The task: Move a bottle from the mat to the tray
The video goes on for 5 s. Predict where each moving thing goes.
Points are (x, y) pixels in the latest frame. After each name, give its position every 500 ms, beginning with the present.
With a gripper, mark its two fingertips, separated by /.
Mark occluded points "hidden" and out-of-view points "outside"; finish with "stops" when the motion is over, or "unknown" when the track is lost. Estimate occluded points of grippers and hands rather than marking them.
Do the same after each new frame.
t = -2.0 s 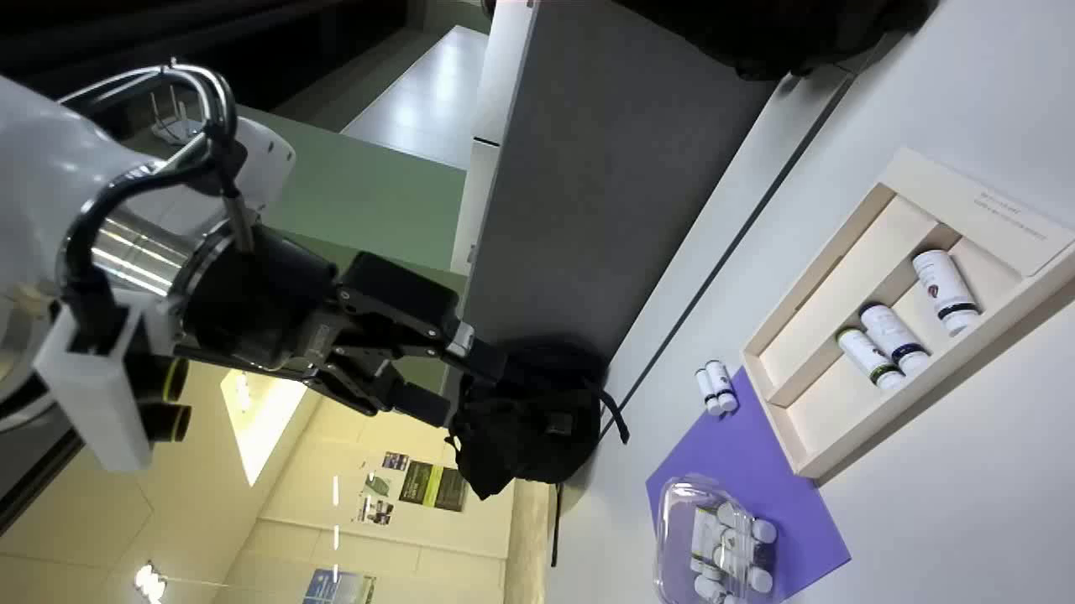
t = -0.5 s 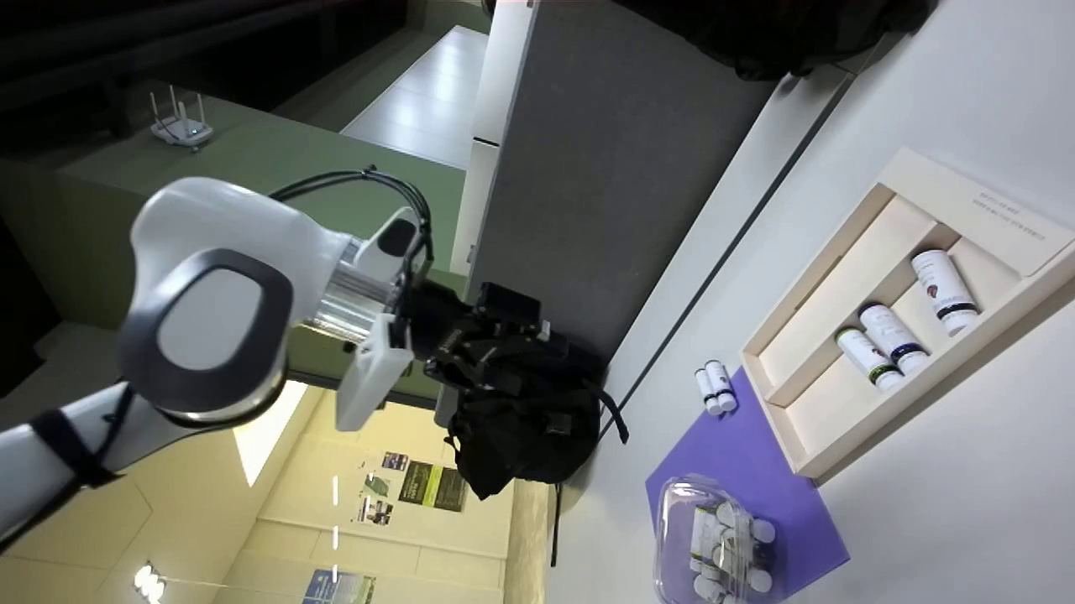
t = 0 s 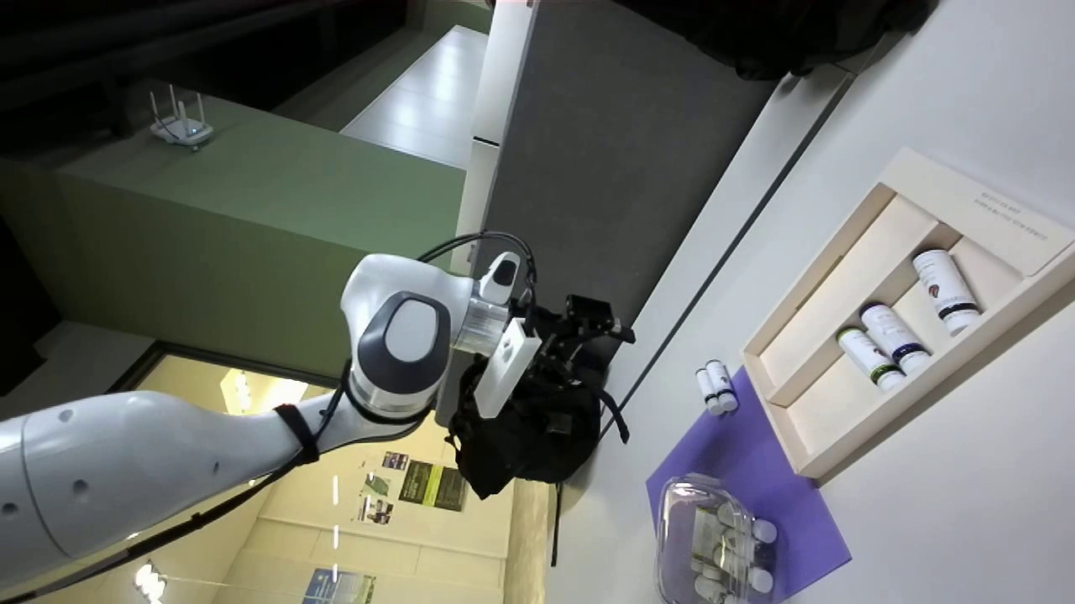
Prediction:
small white bottle with green band: (721, 386) (721, 386) (721, 386) (721, 386) (721, 386) (715, 380) (695, 353) (701, 333) (772, 355) (785, 347) (783, 331)
small white bottle with dark band: (709, 393) (709, 393) (709, 393) (709, 393) (709, 392) (704, 385) (684, 358) (688, 339) (756, 363) (768, 355) (766, 338)
gripper: (630, 337)/(599, 377) (640, 334)/(608, 375) (729, 367)/(691, 406) (744, 378)/(705, 415) (734, 374)/(706, 403) (732, 375)/(709, 398) (700, 340)/(676, 362) (720, 314)/(690, 342) (802, 350)/(766, 381) (802, 335)/(769, 369) (795, 313)/(763, 347)

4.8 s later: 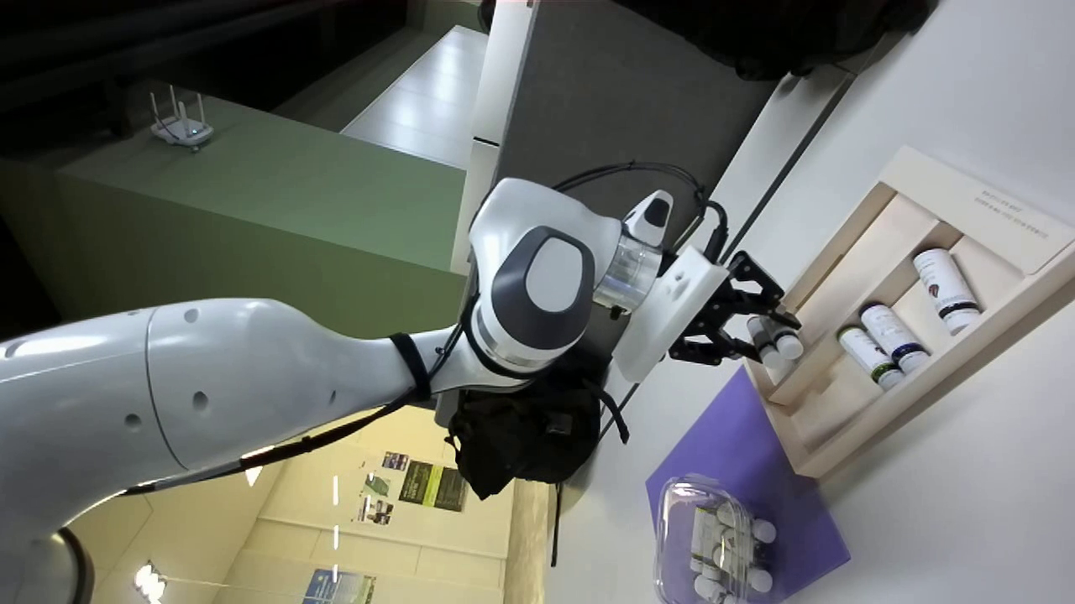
small white bottle with green band: (779, 334) (788, 326) (796, 318) (802, 311) (799, 306) (803, 300) (811, 298) (818, 291) (819, 283) stops
small white bottle with dark band: (763, 341) (771, 333) (779, 326) (785, 319) (781, 314) (786, 314) (790, 315) stops
gripper: (795, 321)/(763, 355) (801, 305)/(768, 339) (817, 303)/(783, 337) (818, 298)/(784, 332) (811, 293)/(779, 327) (812, 279)/(768, 328) (818, 278)/(770, 327) (843, 284)/(814, 307) (840, 277)/(815, 298) (842, 272)/(805, 303) (809, 239)/(755, 293)

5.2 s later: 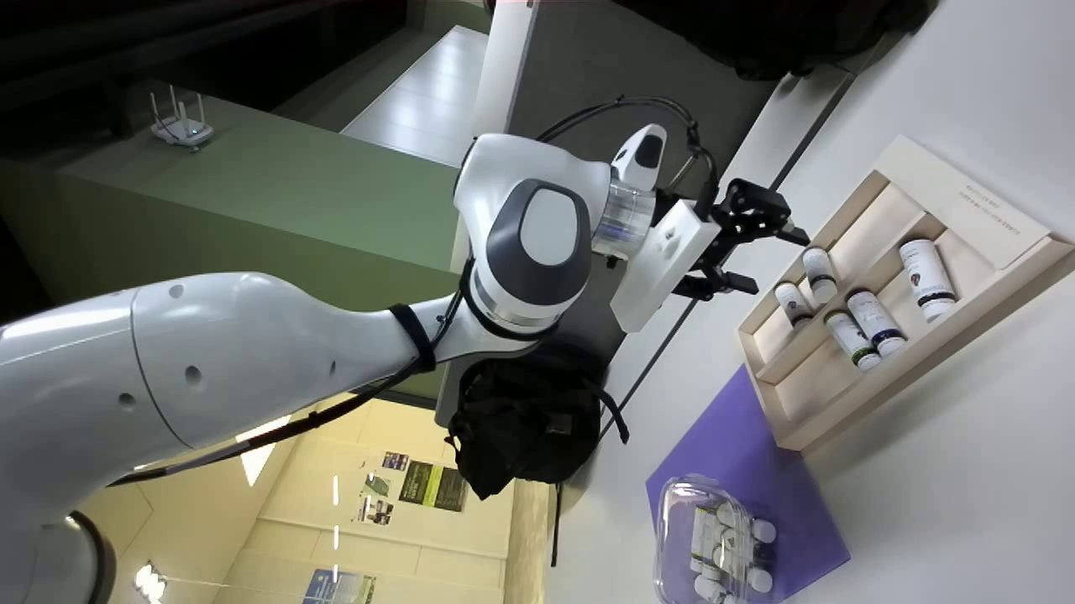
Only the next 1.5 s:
gripper: (803, 236)/(756, 285) (809, 258)/(785, 282) (816, 277)/(807, 285) (807, 268)/(797, 277)

